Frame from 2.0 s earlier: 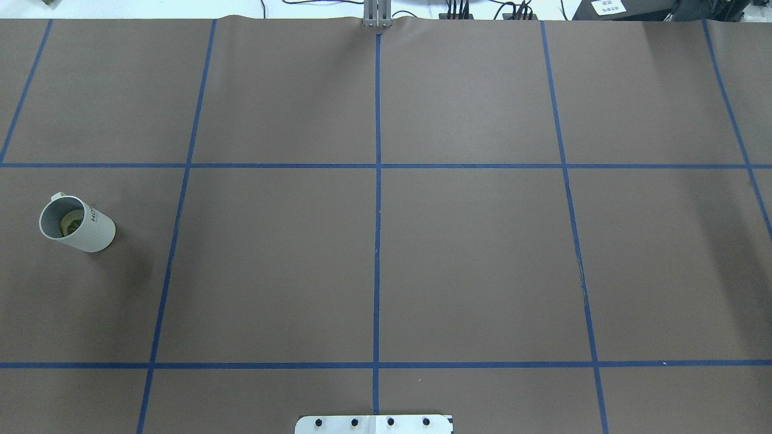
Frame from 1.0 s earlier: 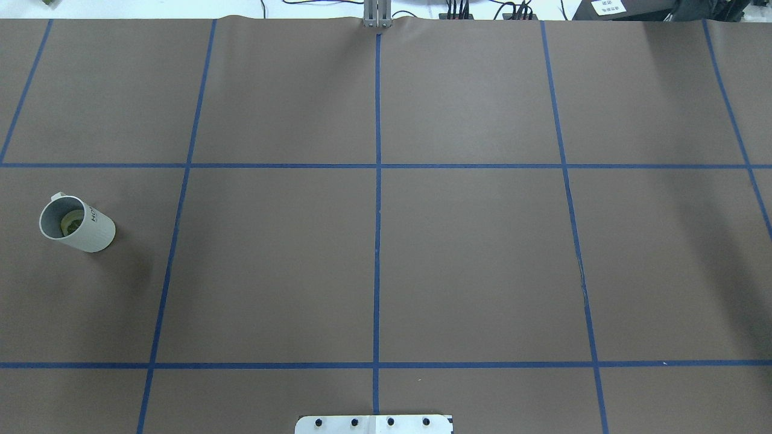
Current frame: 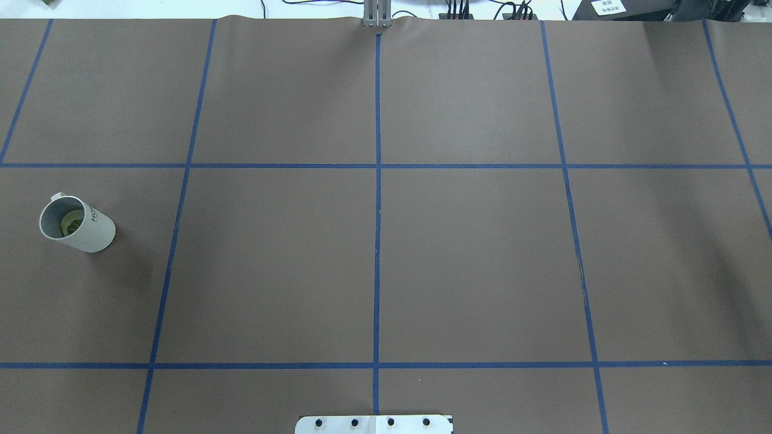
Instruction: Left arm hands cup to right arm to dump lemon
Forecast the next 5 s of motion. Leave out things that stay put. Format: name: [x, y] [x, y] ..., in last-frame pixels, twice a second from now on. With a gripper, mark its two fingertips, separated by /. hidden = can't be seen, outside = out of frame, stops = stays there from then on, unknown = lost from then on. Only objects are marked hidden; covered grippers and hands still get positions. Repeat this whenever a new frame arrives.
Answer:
white mug: [78, 224] [78, 224] [78, 224] [78, 224] [78, 224] [79, 224] [88, 215] [128, 177] [183, 137] [241, 113] [299, 98]
robot's left gripper: outside outside outside/[19, 185] [10, 213]/[53, 207] [28, 220]/[65, 216] [47, 222]/[49, 222] [50, 217]/[52, 217] [94, 174]/[95, 173] [152, 128]/[153, 128] [222, 106]/[224, 106] [271, 94]/[273, 93]
robot's right gripper: outside [745, 113]/outside [730, 115]/[771, 99] [730, 115]/[770, 99] [730, 116]/[771, 100] [730, 116]/[771, 100] [723, 109]/[763, 93] [637, 84]/[671, 59] [547, 95]/[581, 59] [463, 121]/[495, 82] [391, 160]/[428, 117]

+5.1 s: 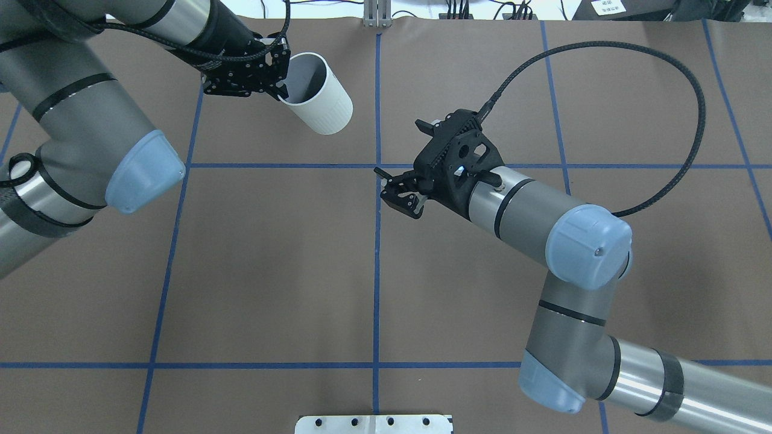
white mug: [316, 94] [339, 110] [354, 124] [364, 135] [374, 147] [378, 153] [381, 157] [381, 159] [388, 155] [435, 130] [498, 98]
robot's left gripper: [281, 94]/[282, 93] [303, 104]/[305, 103] [323, 129]/[325, 128] [333, 141]/[335, 141] [336, 150]/[338, 149] [346, 156]/[348, 155] [351, 159]/[353, 158] [335, 160]/[361, 151] [273, 139]/[328, 118] [182, 121]/[235, 110] [60, 114]/[114, 117]
robot's right gripper: [380, 168]/[417, 125] [361, 176]/[401, 133] [358, 174]/[399, 131] [357, 176]/[399, 133] [357, 177]/[399, 135] [357, 179]/[398, 137] [356, 181]/[396, 140] [358, 182]/[394, 144] [363, 179]/[400, 143] [396, 143]/[436, 115] [456, 100]/[499, 80]

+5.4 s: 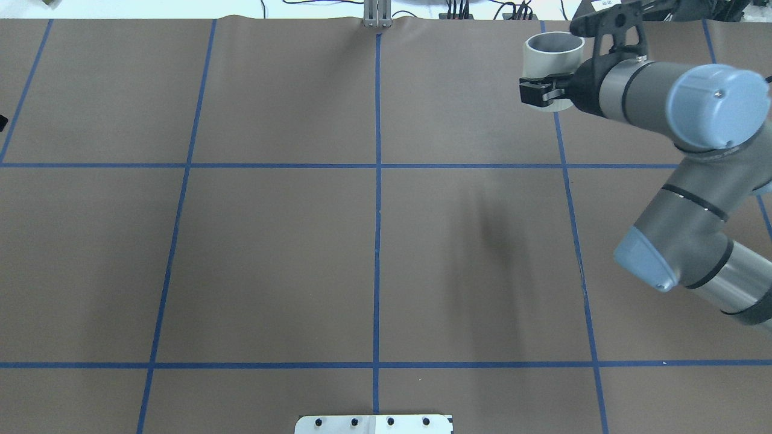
white mug: [552, 71] [654, 77] [738, 110] [767, 134] hidden hidden hidden hidden hidden hidden hidden
robot's left gripper: outside/[2, 127] outside outside outside outside outside outside outside outside outside outside
robot's right gripper: [524, 83]/[566, 69] [623, 86]/[665, 77] [722, 116]/[758, 119] outside outside outside outside outside outside outside outside

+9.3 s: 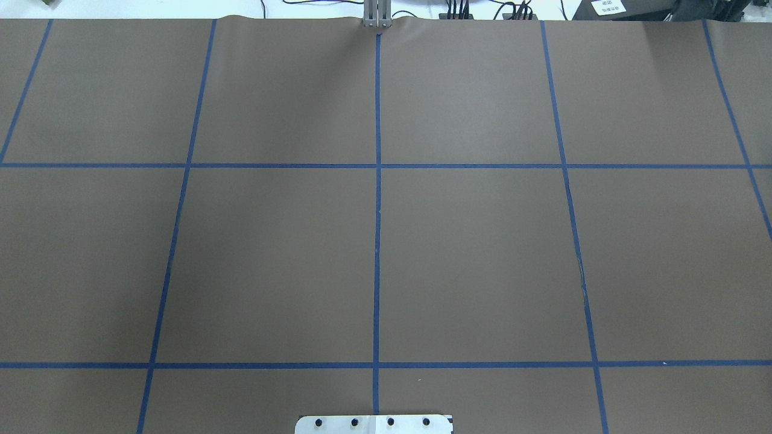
white mug: hidden hidden hidden hidden [676, 74] [562, 77] [467, 81] [415, 73] [374, 63] [366, 71] [359, 82]
robot's left gripper: outside outside outside outside outside [19, 89]/[70, 85] [118, 103]/[168, 88] [183, 95]/[234, 73] [238, 70]/[287, 41] [268, 74]/[317, 45] [281, 86]/[329, 57]
robot's right gripper: outside outside outside [759, 103]/outside [649, 86]/[679, 63] [530, 91]/[562, 69] [445, 98]/[479, 76] [388, 81]/[425, 57] [358, 79]/[396, 56] [352, 88]/[389, 61] [347, 102]/[382, 72]

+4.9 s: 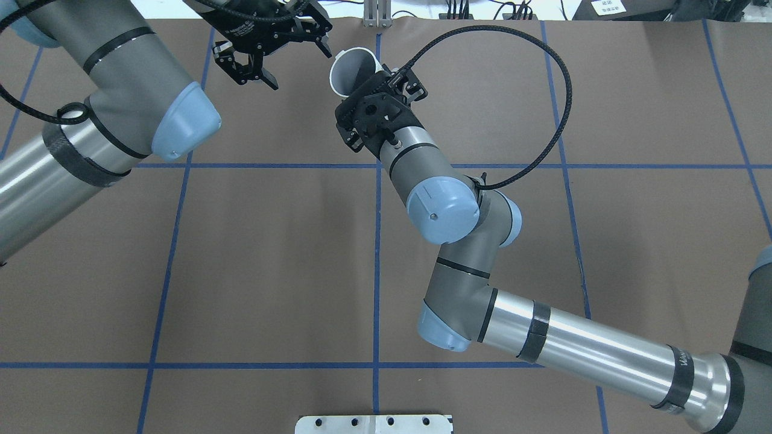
white mug: [361, 81] [356, 85] [353, 87] [352, 88] [354, 87] [356, 87] [359, 87] [360, 86] [355, 79] [341, 71] [298, 86]
robot's left gripper: [277, 83]/[326, 54] [298, 92]/[338, 67] [312, 94]/[343, 75] [319, 100]/[346, 84] [327, 98]/[339, 90] [329, 97]/[336, 92] [330, 96]/[333, 94] [330, 96]/[332, 94] [329, 90]/[332, 89] [311, 73]/[313, 72] [261, 91]/[263, 90]
robot's right gripper: [348, 99]/[383, 69] [342, 105]/[378, 75] [338, 106]/[375, 76] [336, 106]/[372, 76] [336, 106]/[373, 76] [334, 109]/[376, 75] [339, 110]/[382, 76] [351, 113]/[395, 78] [367, 137]/[411, 102] [386, 147]/[431, 115] [420, 121]/[465, 95]

